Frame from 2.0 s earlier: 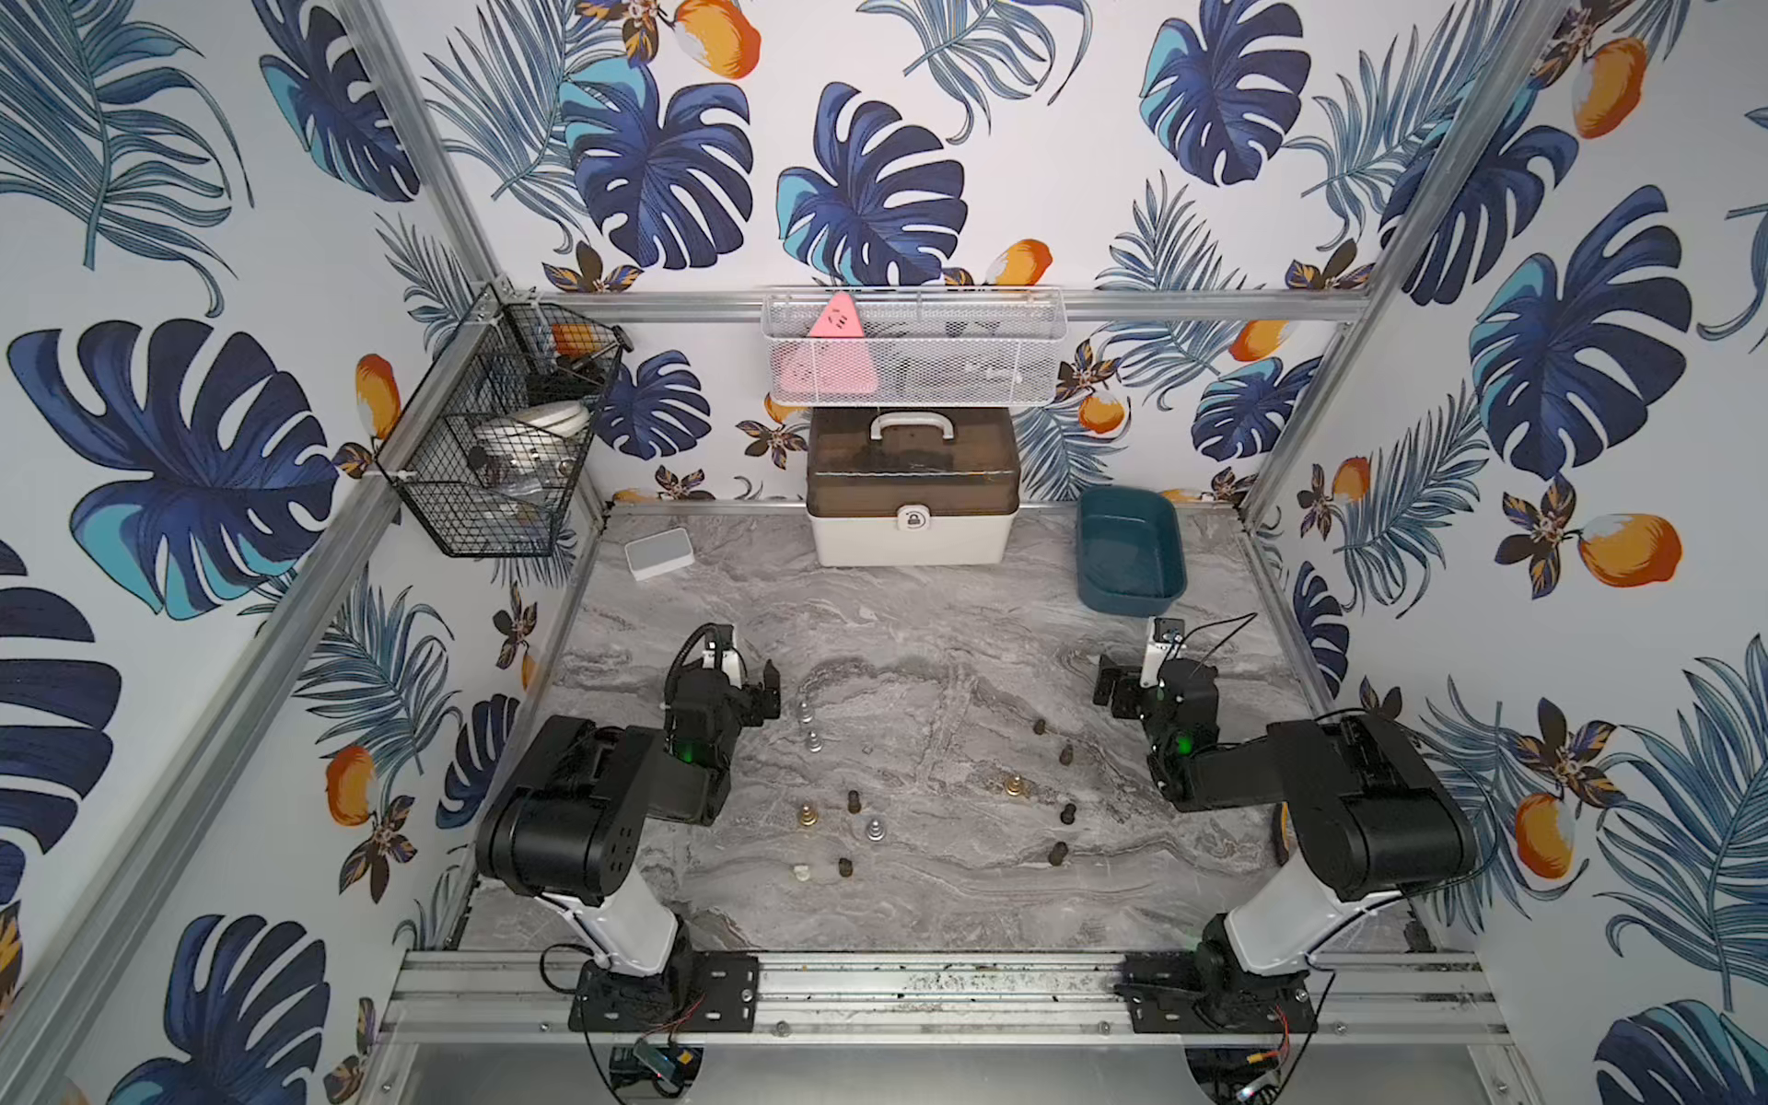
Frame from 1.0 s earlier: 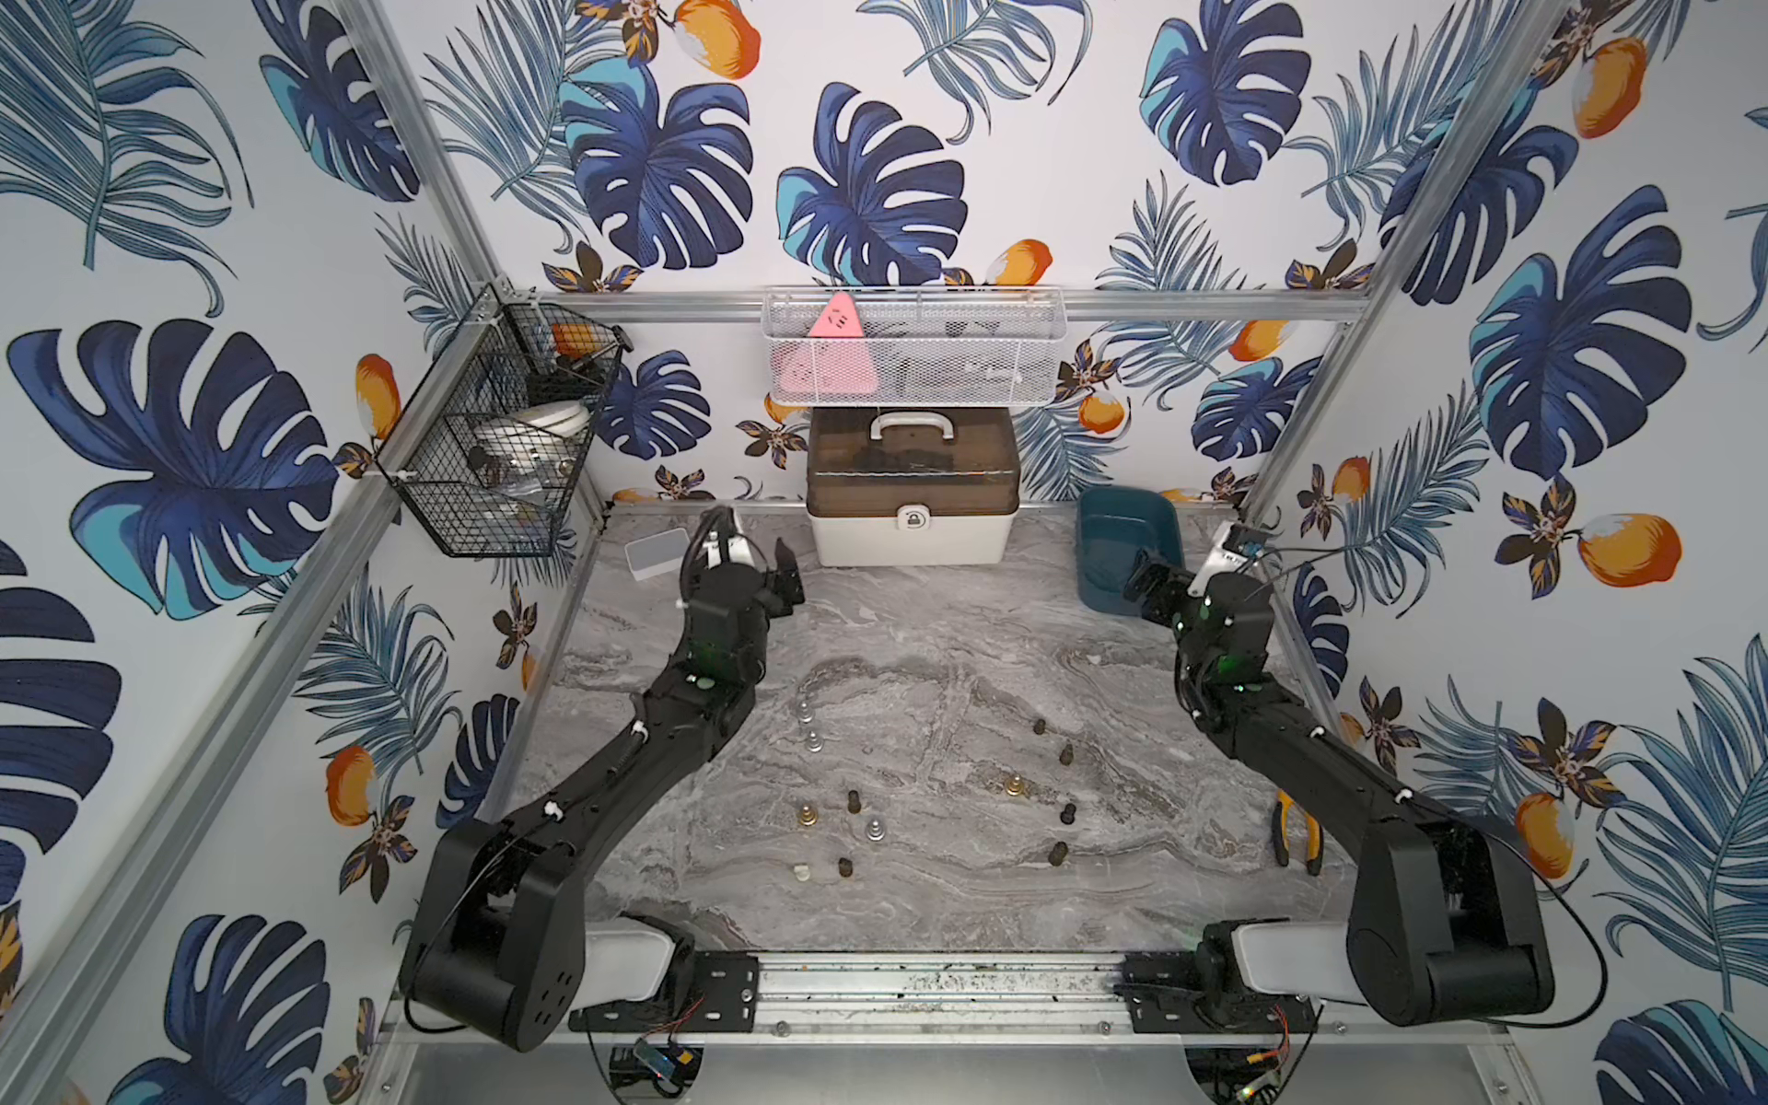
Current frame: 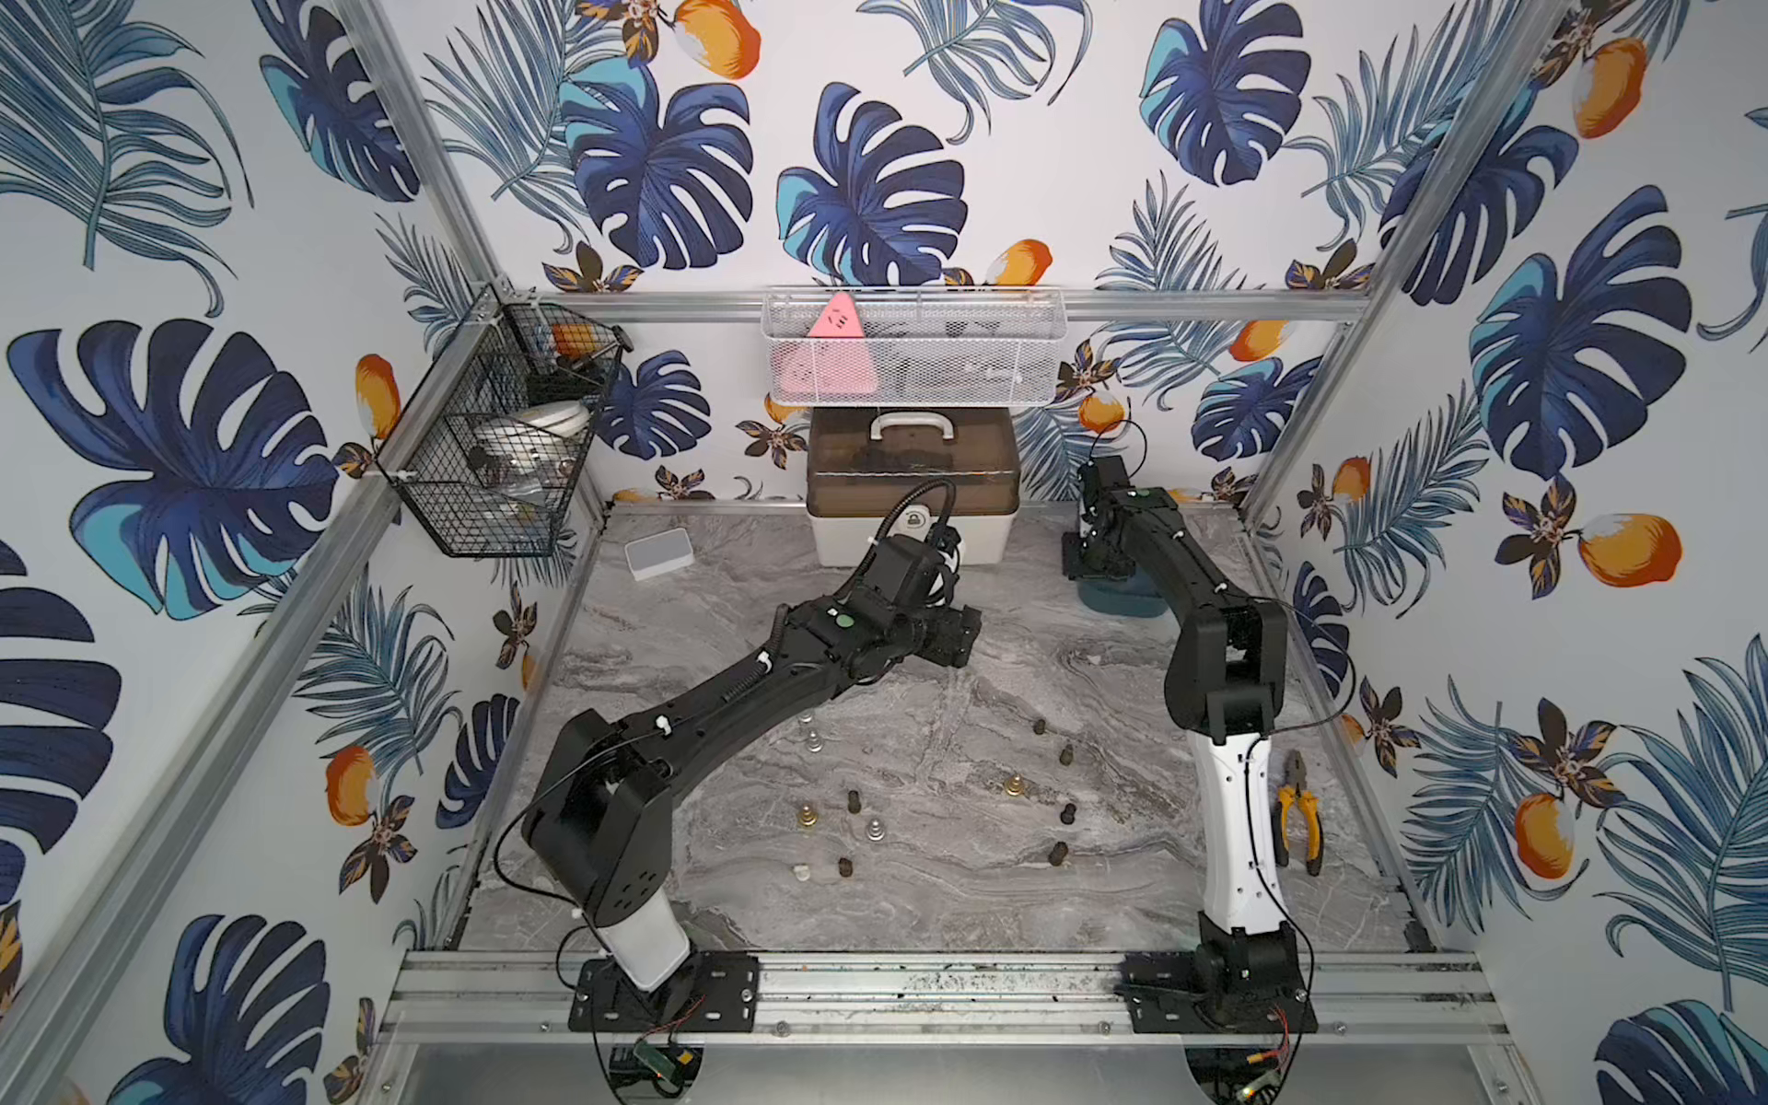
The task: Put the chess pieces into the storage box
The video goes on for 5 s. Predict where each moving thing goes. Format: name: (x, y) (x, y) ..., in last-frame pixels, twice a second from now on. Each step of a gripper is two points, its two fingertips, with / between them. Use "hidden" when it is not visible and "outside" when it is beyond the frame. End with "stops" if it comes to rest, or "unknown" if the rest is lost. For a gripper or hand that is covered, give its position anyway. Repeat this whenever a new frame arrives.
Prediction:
teal storage box: (1130, 550) (1135, 564) (1083, 591) (976, 664) (934, 695) (937, 696) (937, 696) (945, 693) (939, 693) (937, 710) (939, 713)
robot's left gripper: (927, 608)/(977, 626) (869, 636)/(923, 650) (757, 692)/(807, 692) (749, 694)/(801, 694) (739, 700)/(792, 700) (757, 693)/(810, 693) (781, 691)/(831, 694) stops
robot's right gripper: (1074, 572)/(1094, 572) (1087, 574)/(1092, 575) (1022, 628)/(1028, 627) (889, 729)/(894, 727) (881, 743)/(890, 740) (914, 676)/(948, 674) (971, 669)/(1003, 669) (989, 690)/(1000, 690) (992, 693)/(996, 693) (987, 704)/(992, 705) (986, 708)/(998, 708)

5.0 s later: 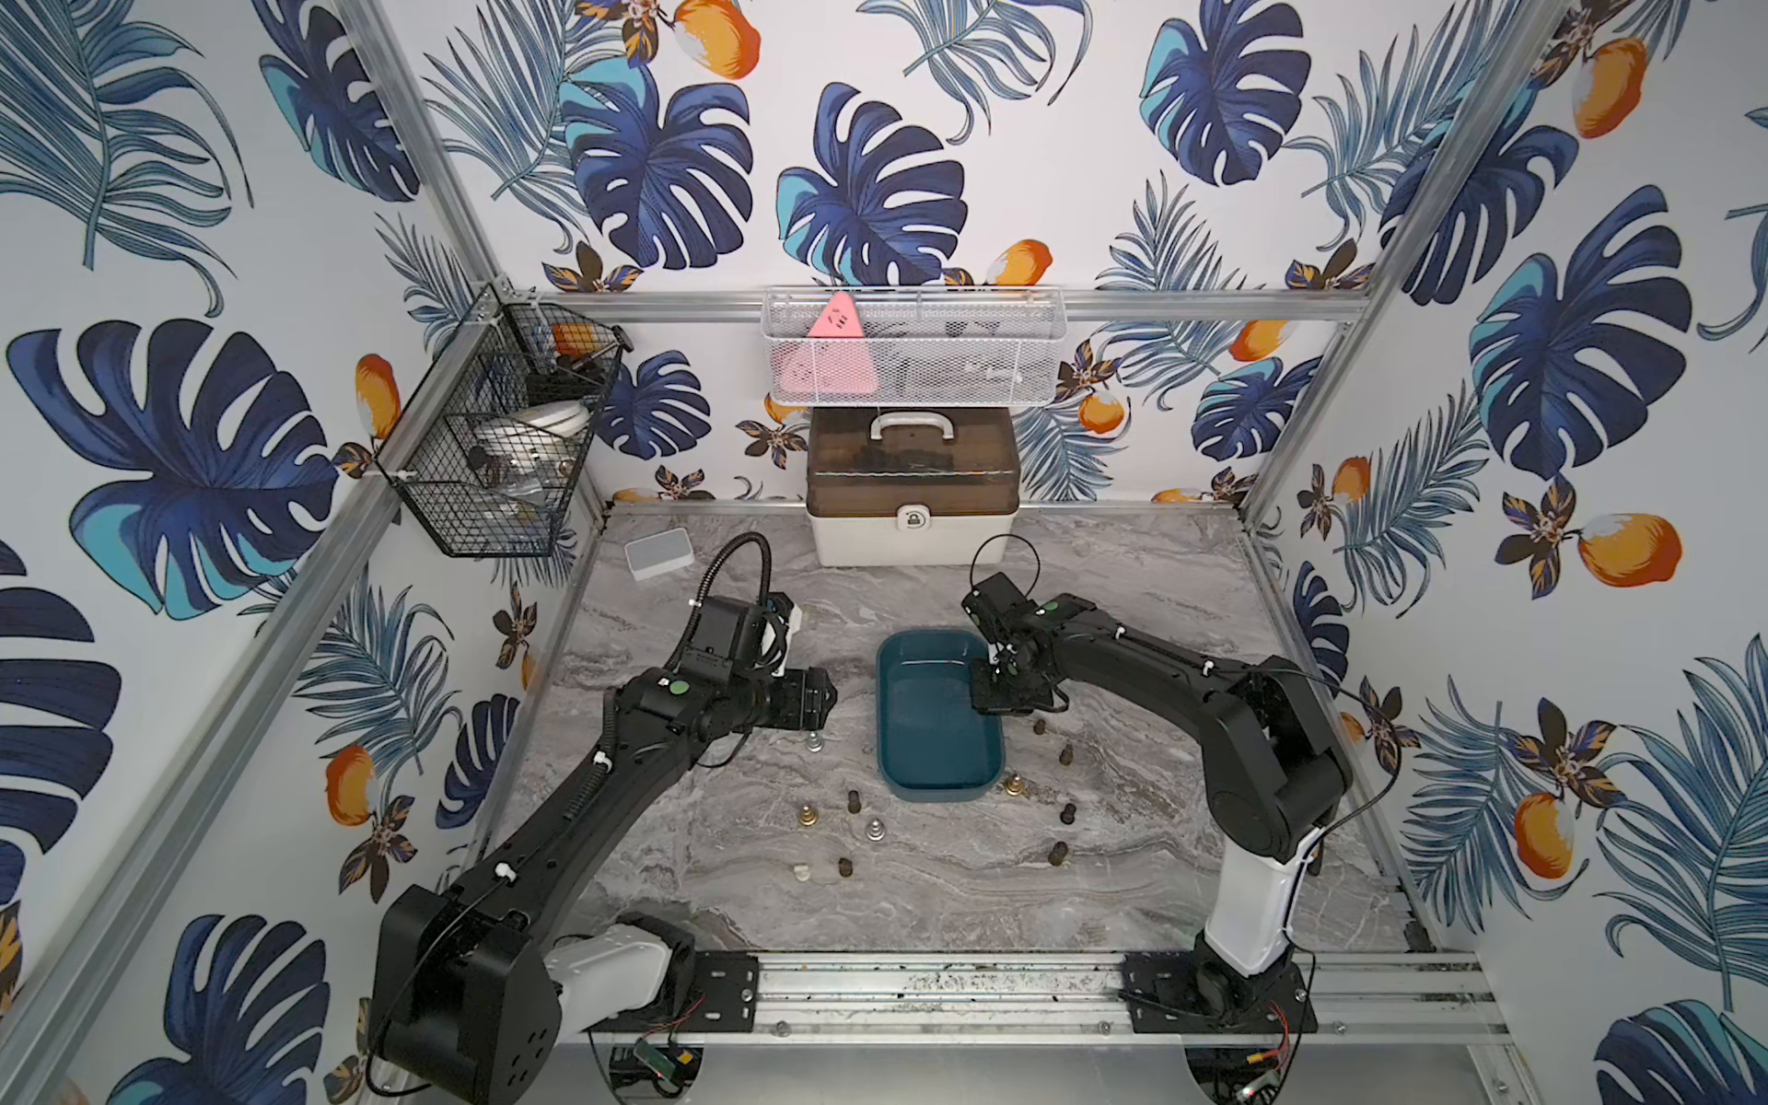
robot's left gripper: (786, 693)/(836, 696) (794, 692)/(840, 697) (845, 707)/(888, 726) stops
robot's right gripper: (986, 708)/(998, 708) (1002, 681)/(1027, 682) (1036, 710)/(1061, 710) (1030, 718)/(1050, 718) (1033, 716)/(1042, 716) (1035, 713)/(1037, 713) (1029, 714)/(1053, 714) (1030, 727)/(1048, 727) stops

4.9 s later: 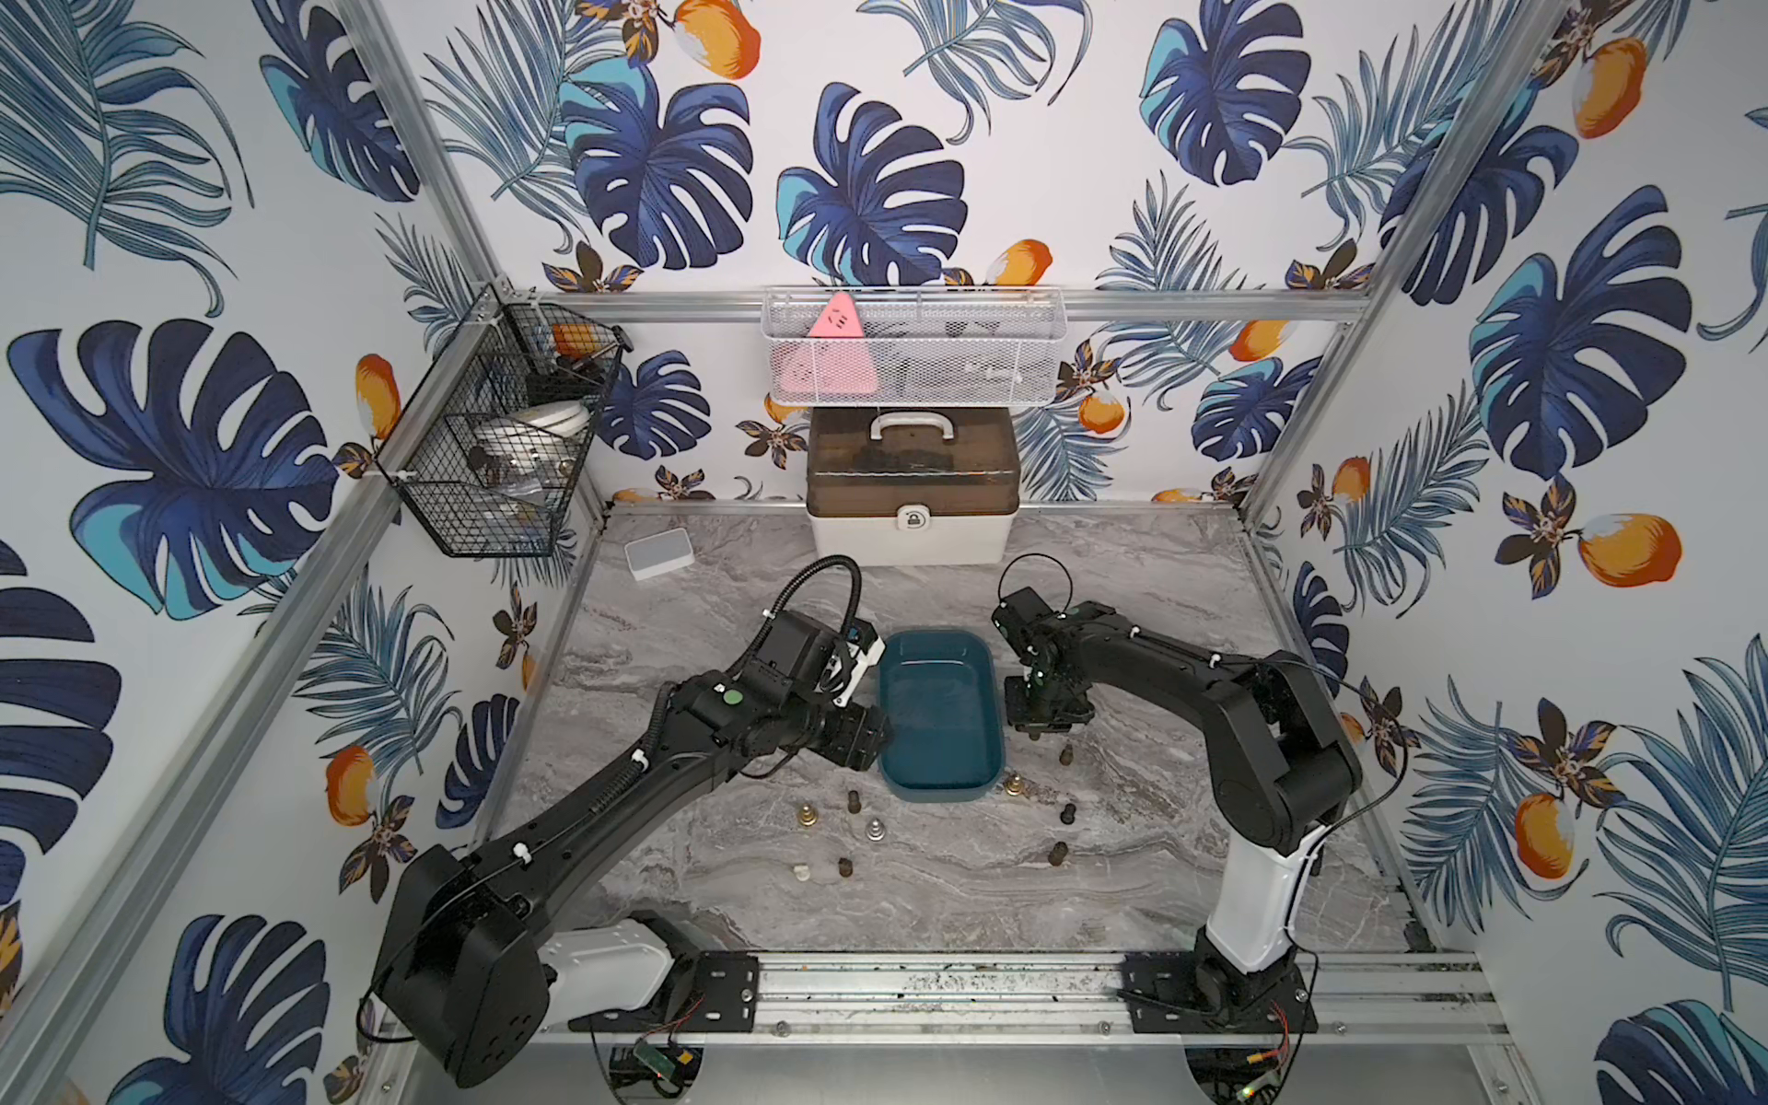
dark chess piece: (1039, 729) (1038, 729) (1036, 721) hidden hidden (909, 685) stops
robot's left gripper: (849, 717)/(892, 738) (848, 717)/(892, 738) (847, 715)/(891, 737) (810, 697)/(856, 709) (799, 696)/(846, 708) (796, 696)/(843, 707) (794, 698)/(842, 709) (792, 697)/(838, 706) (794, 714)/(828, 717) (798, 735)/(827, 737) (803, 733)/(828, 735)
robot's right gripper: (1029, 729)/(1041, 728) (1031, 731)/(1040, 731) (1029, 717)/(1037, 717) (977, 661)/(985, 660) (904, 674)/(912, 672) (902, 684)/(909, 682) (899, 686)/(914, 681) (901, 664)/(929, 656) (940, 721)/(971, 709) (921, 765)/(944, 738) (912, 778)/(933, 745)

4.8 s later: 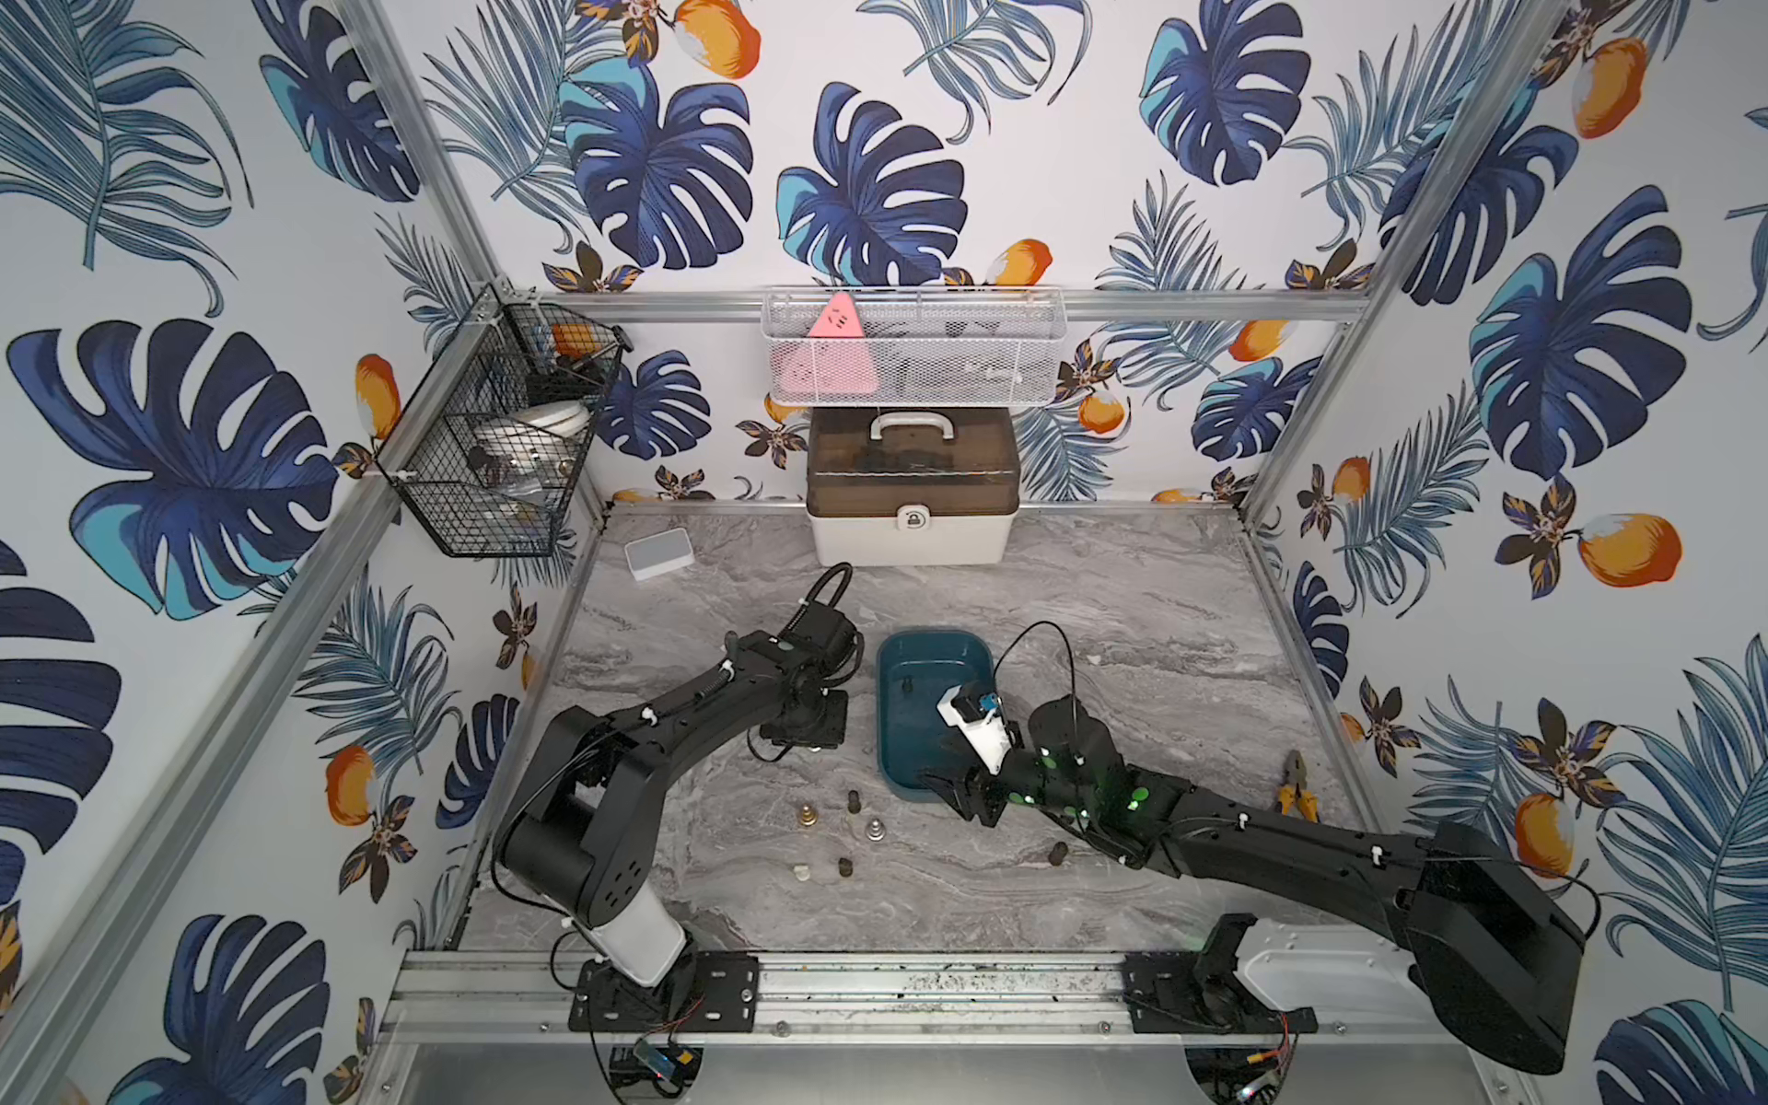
silver chess piece: (812, 740) (812, 740) (812, 740) (812, 740) hidden hidden hidden hidden hidden (931, 688) (931, 688)
robot's left gripper: (803, 734)/(830, 735) (808, 733)/(823, 734) (810, 731)/(825, 732) (805, 732)/(824, 733) (808, 735)/(823, 736) (812, 734)/(822, 735) (884, 648)/(893, 650) (950, 653)/(958, 656) (937, 671)/(945, 673) stops
robot's right gripper: (915, 774)/(936, 742) (909, 781)/(930, 747) (907, 783)/(928, 748) (906, 784)/(927, 749) (906, 784)/(926, 748) (908, 782)/(930, 746) (977, 712)/(1020, 693) (1008, 704)/(1062, 693) stops

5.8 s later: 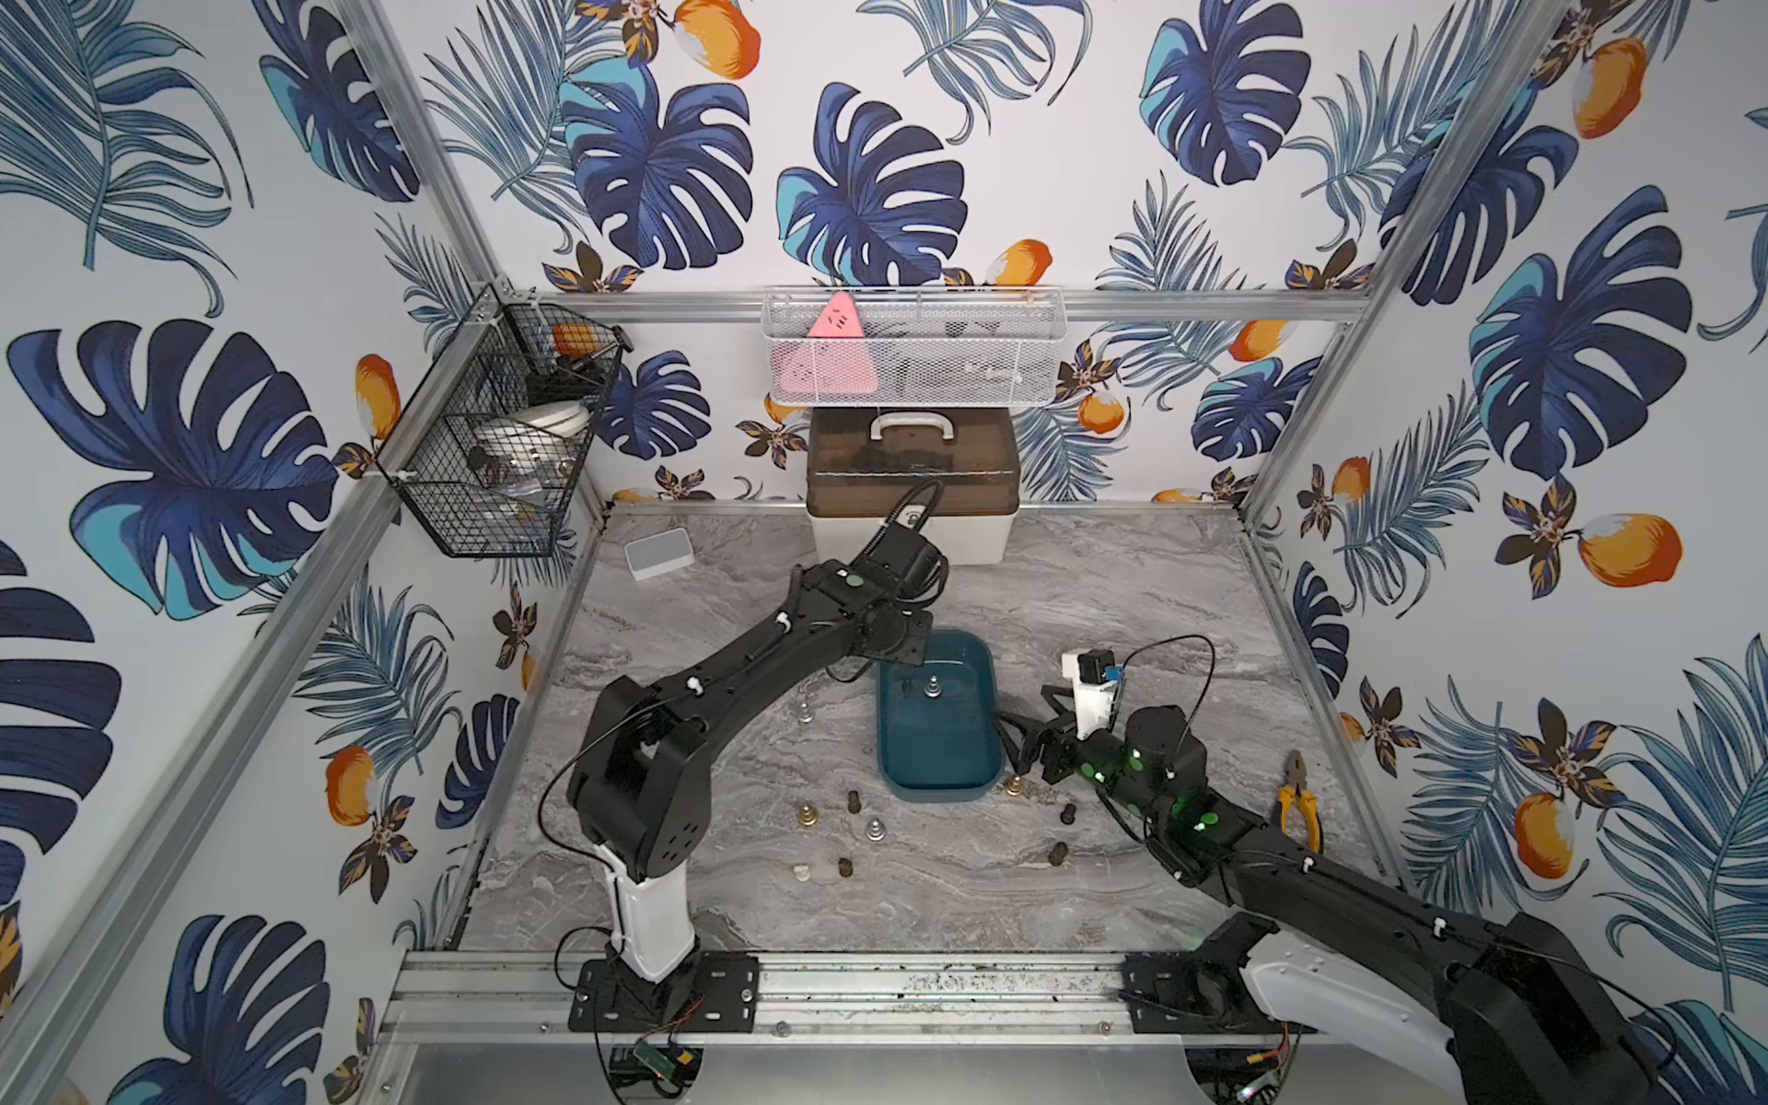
robot's left gripper: (886, 640)/(911, 645) (787, 667)/(812, 665) (783, 688)/(808, 685) (796, 695)/(818, 693) (797, 702)/(813, 701) (799, 705)/(812, 704) (804, 697)/(813, 696) (925, 634)/(934, 636) (966, 668)/(975, 671) stops
robot's right gripper: (990, 714)/(1039, 692) (923, 763)/(964, 718) (926, 757)/(971, 713) (926, 765)/(969, 718) (926, 766)/(968, 718) (925, 766)/(968, 719) (928, 763)/(973, 716) (1029, 687)/(1093, 684) stops

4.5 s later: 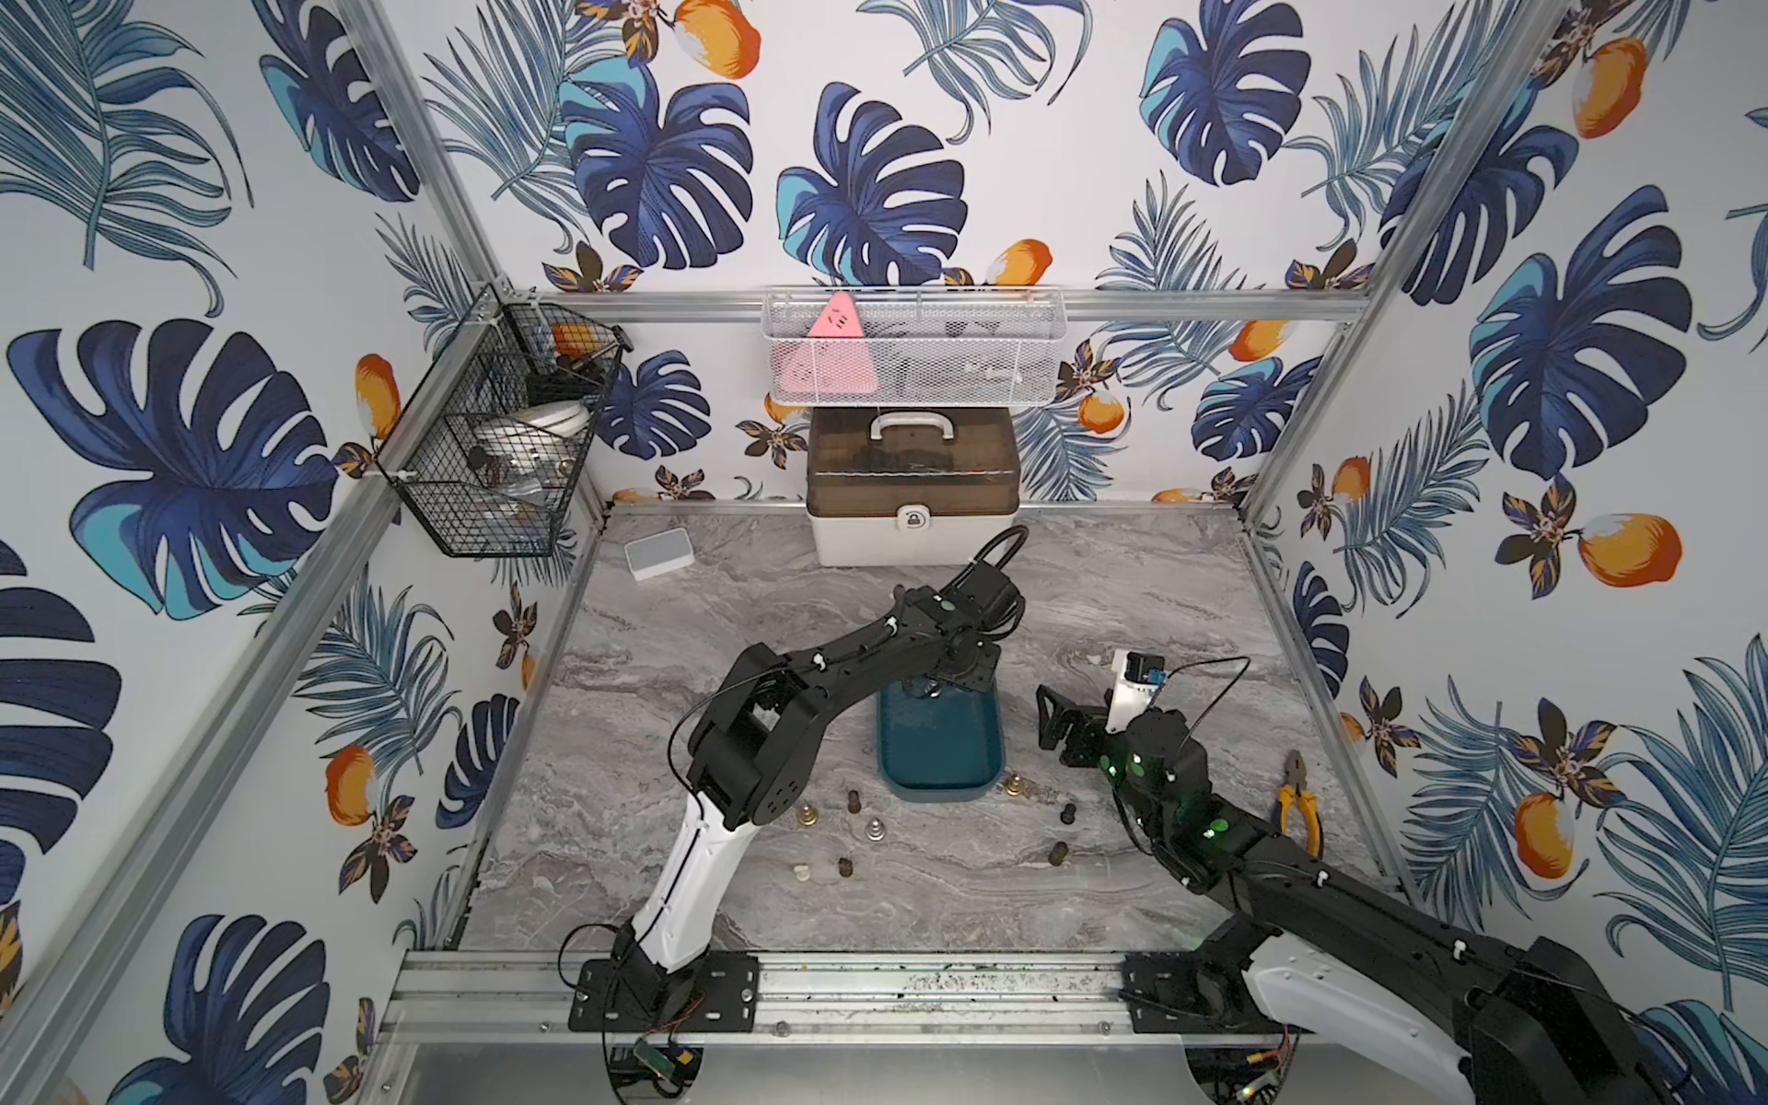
robot's left gripper: (959, 669)/(968, 672) (958, 675)/(967, 677) (956, 674)/(965, 677) (952, 672)/(967, 677) (950, 644)/(975, 651) (844, 670)/(871, 673) (790, 753)/(814, 752) (785, 792)/(811, 791) (791, 805)/(815, 806) stops
robot's right gripper: (1041, 689)/(1105, 694) (1040, 690)/(1103, 693) (1039, 691)/(1102, 694) (1036, 693)/(1098, 696) (1030, 695)/(1091, 694) (967, 727)/(1009, 697) (908, 792)/(941, 744) stops

